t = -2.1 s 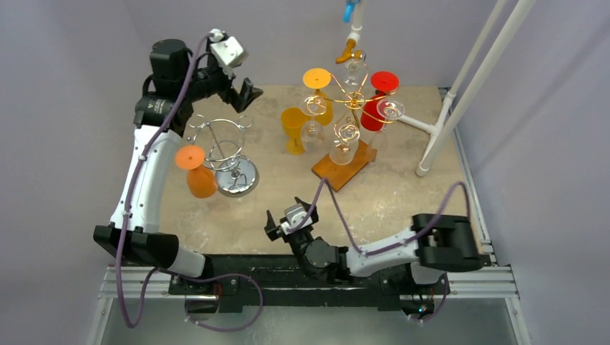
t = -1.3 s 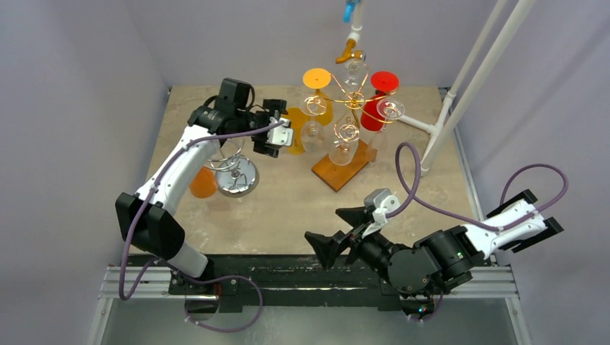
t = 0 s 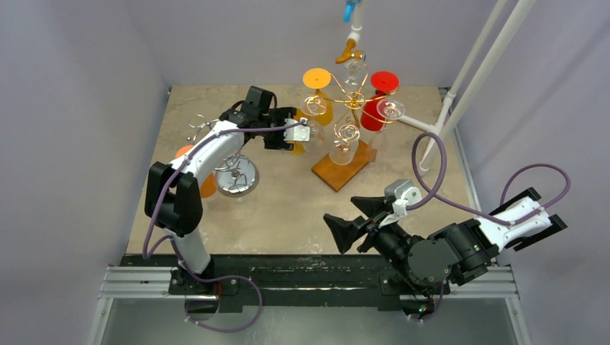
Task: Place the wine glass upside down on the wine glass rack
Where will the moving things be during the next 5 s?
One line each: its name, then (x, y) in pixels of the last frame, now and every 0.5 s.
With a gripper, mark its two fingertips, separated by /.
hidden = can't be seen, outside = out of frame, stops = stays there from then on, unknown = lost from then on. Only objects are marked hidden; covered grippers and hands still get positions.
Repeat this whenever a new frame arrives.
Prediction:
yellow wine glass: (294, 129) (290, 129) (284, 132) (259, 114) (208, 98) (189, 111) (195, 132) (196, 132) (212, 137) (254, 166) (257, 178)
robot's left gripper: (288, 122)/(286, 143) (288, 132)/(288, 139) (284, 145)/(284, 147) (262, 133)/(263, 136) (197, 127)/(200, 129) (196, 141)/(197, 141) (203, 151)/(204, 150) (203, 148)/(203, 147) (203, 146)/(208, 157) (163, 127)/(197, 162) (159, 116)/(200, 150)
robot's right gripper: (325, 213)/(351, 196) (327, 212)/(352, 196) (327, 212)/(352, 196) (309, 219)/(342, 200) (266, 191)/(288, 174) (214, 184)/(228, 151) (200, 154)/(215, 125) (187, 142)/(198, 124) (212, 122)/(229, 106) (243, 169)/(264, 154) (249, 189)/(267, 172)

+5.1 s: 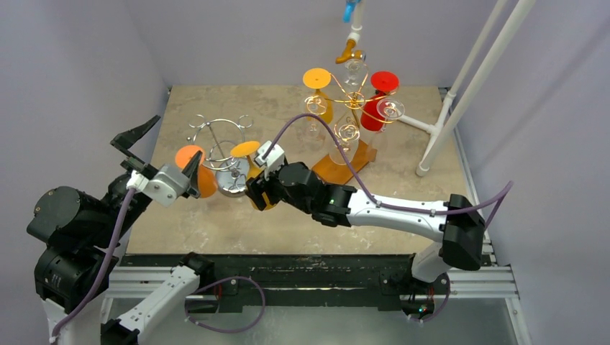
robot's left gripper: (160, 115)/(201, 149) (156, 110)/(199, 142) (157, 109)/(200, 141) (163, 109)/(204, 140) (169, 110)/(208, 138) (196, 107)/(230, 127) (177, 109)/(210, 118) (205, 123)/(226, 129) (217, 127)/(221, 128) (218, 125)/(222, 126) (223, 122)/(227, 123)
robot's right gripper: (248, 190)/(265, 172) (242, 192)/(258, 174) (241, 190)/(257, 173) (238, 191)/(259, 170) (246, 187)/(269, 167) (259, 192)/(283, 170) (284, 195)/(306, 176) (303, 186)/(325, 171) (314, 183)/(334, 171) stops

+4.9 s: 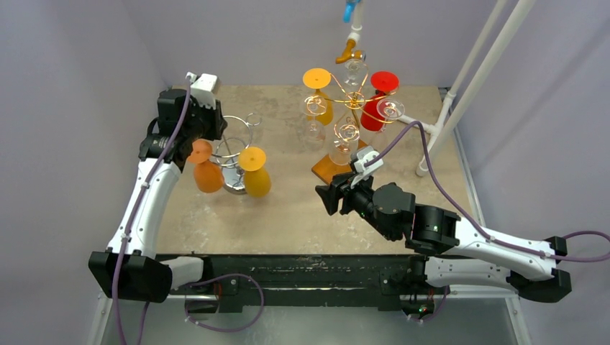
yellow wine glass: (255, 174) (264, 173) (270, 171) (276, 169) stops
chrome wine glass rack: (234, 153) (244, 151) (250, 149) (257, 147) stops
orange wine glass: (206, 169) (215, 162) (222, 160) (229, 157) (231, 157) (229, 157) stops
robot's left gripper: (222, 122)/(226, 123) (236, 118)/(240, 119) (246, 115)/(250, 117) (252, 113)/(255, 114) (252, 112)/(257, 113) (243, 99)/(265, 107) (202, 62)/(236, 71) (171, 108)/(200, 109) (190, 153)/(215, 154) (203, 167)/(226, 167) (214, 164)/(238, 168)
robot's right gripper: (317, 186)/(335, 175) (321, 187)/(338, 177) (326, 189)/(343, 179) (330, 191)/(347, 182) (344, 189)/(367, 184) (355, 180)/(378, 178) (386, 165)/(411, 173) (390, 154)/(414, 164) (397, 152)/(421, 161) (392, 149)/(418, 156) (395, 147)/(421, 153)

